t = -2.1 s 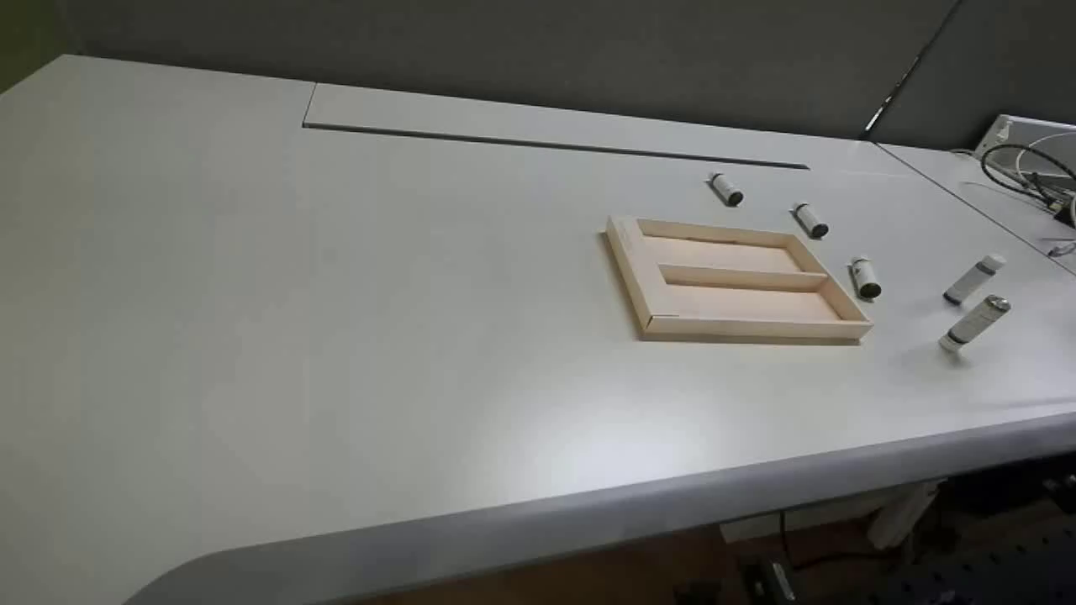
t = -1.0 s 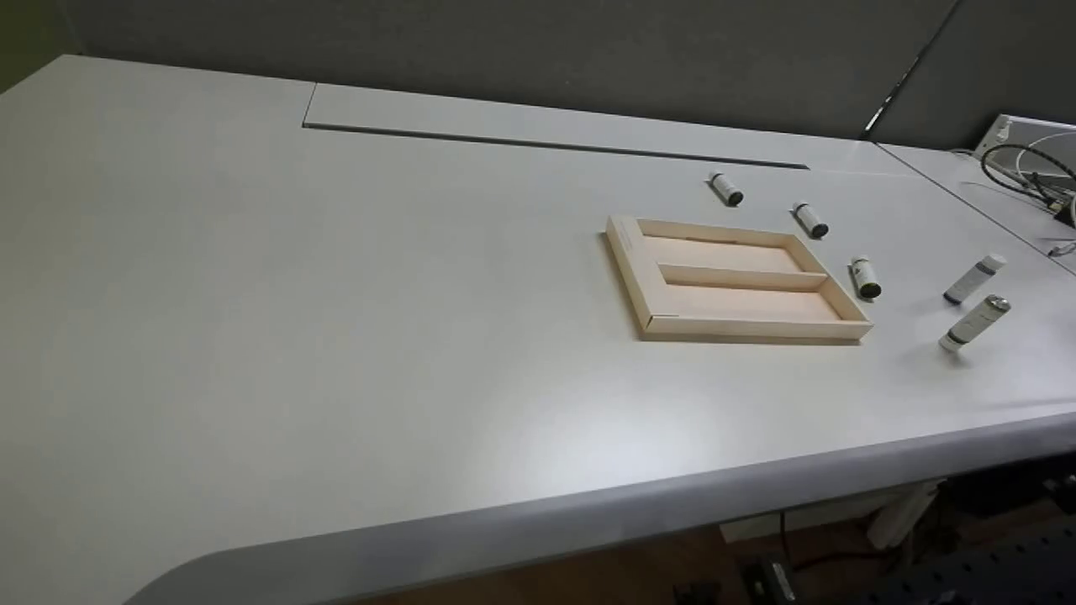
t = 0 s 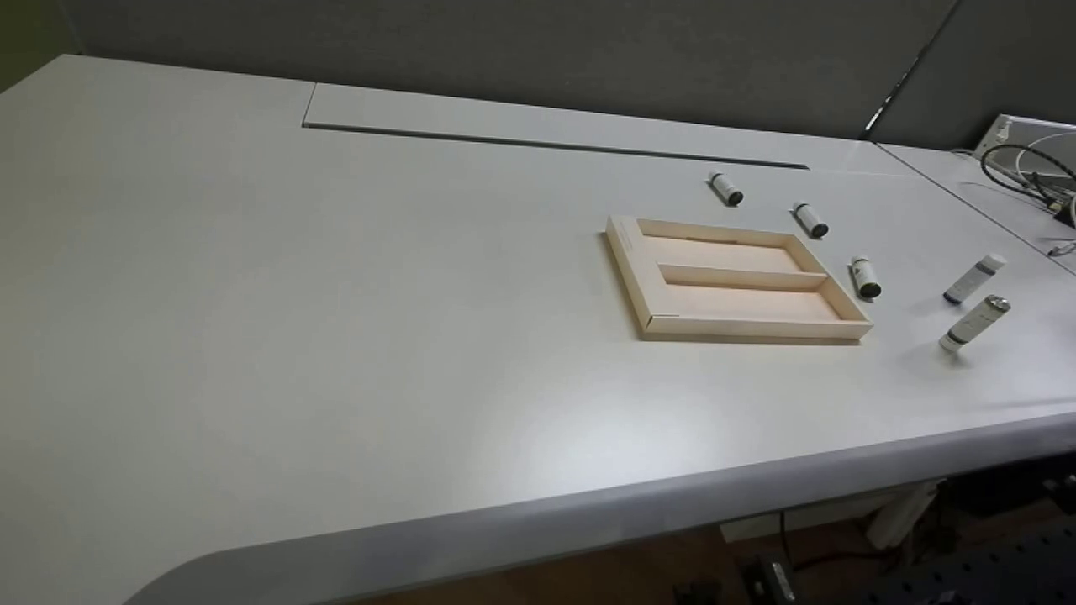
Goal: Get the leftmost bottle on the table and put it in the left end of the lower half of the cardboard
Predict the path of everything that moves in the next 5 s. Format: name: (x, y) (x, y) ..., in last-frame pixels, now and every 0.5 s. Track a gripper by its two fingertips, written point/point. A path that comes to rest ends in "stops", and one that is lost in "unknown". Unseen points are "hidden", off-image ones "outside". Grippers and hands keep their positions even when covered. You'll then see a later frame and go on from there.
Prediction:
small white bottle: (975, 323) (975, 323) (975, 323) (975, 323) (975, 323) (975, 323) (975, 323) (975, 323) (975, 323) (975, 321) (974, 298)
gripper: outside outside outside outside outside outside/(1056, 271) (1037, 270)/(991, 276) (1003, 300)/(961, 297) (1012, 310)/(968, 297) (1008, 318)/(966, 303) (991, 322)/(972, 315)

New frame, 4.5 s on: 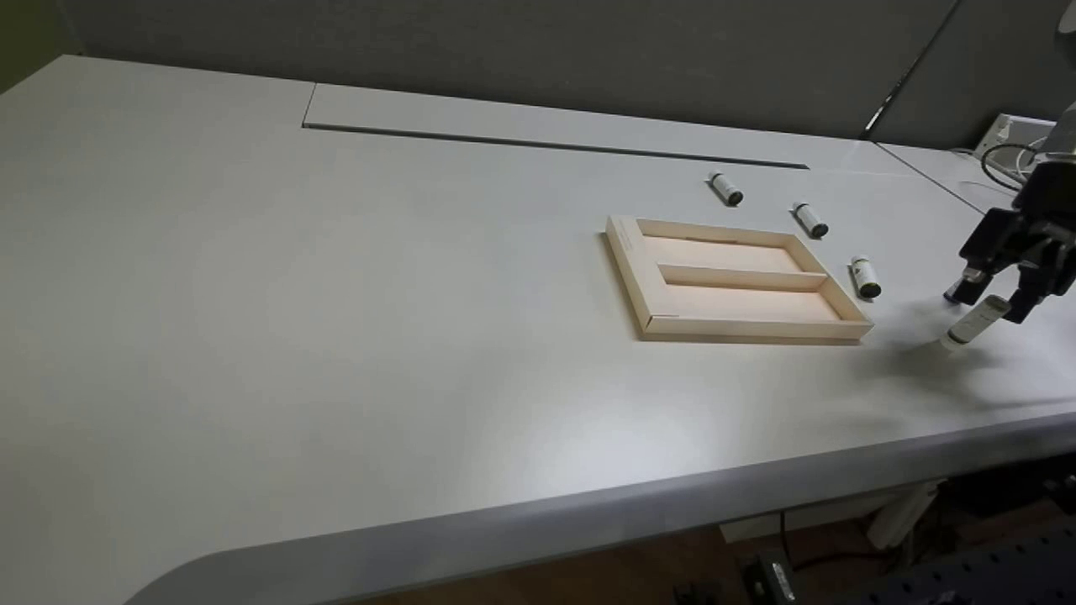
small white bottle: (975, 323) (974, 300) (974, 277) (928, 238) (912, 235) (893, 237) (813, 255) (766, 267) (741, 271) (736, 281) (738, 291)
gripper: (1009, 318)/(966, 302) (991, 322)/(971, 315) (997, 278)/(985, 273) (963, 228)/(952, 227) (942, 229)/(930, 230) (921, 225)/(910, 227) (824, 252)/(815, 257) (780, 263)/(771, 269) (750, 263)/(740, 270) (753, 279)/(730, 298) (789, 264)/(758, 283)

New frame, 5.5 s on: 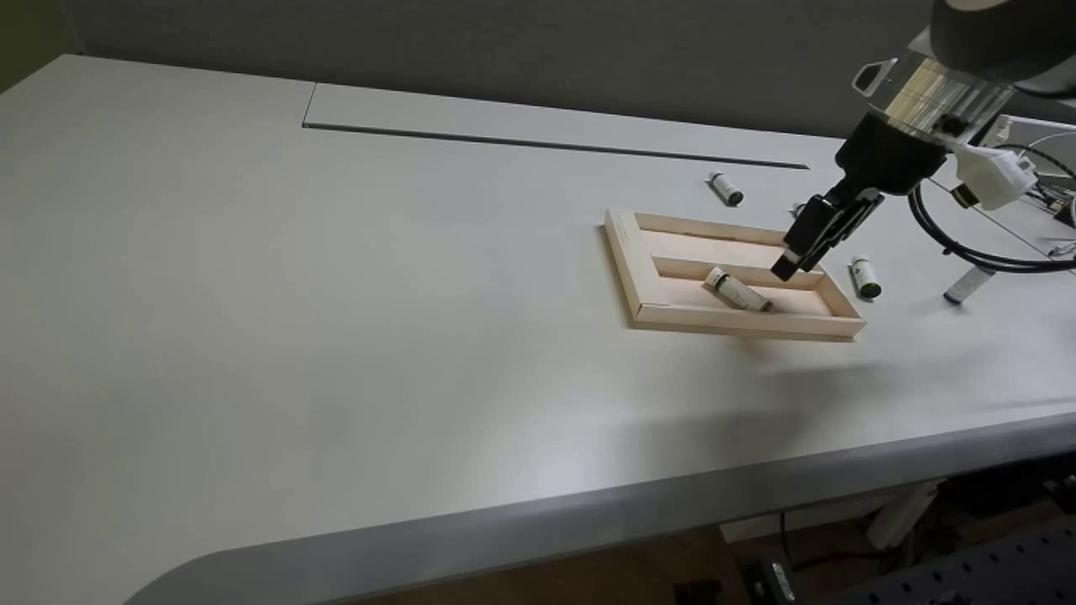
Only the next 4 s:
small white bottle: (738, 291) (738, 291) (729, 291) (720, 291) (708, 291) (688, 292) (666, 290) (649, 282) (649, 282)
gripper: (801, 264)/(781, 274) (776, 273)/(773, 275) (763, 291)/(763, 291) (750, 297)/(750, 297) (731, 294)/(731, 294) (713, 306)/(713, 306) (685, 300)/(685, 301) (667, 290)/(667, 290) (712, 227)/(703, 227)

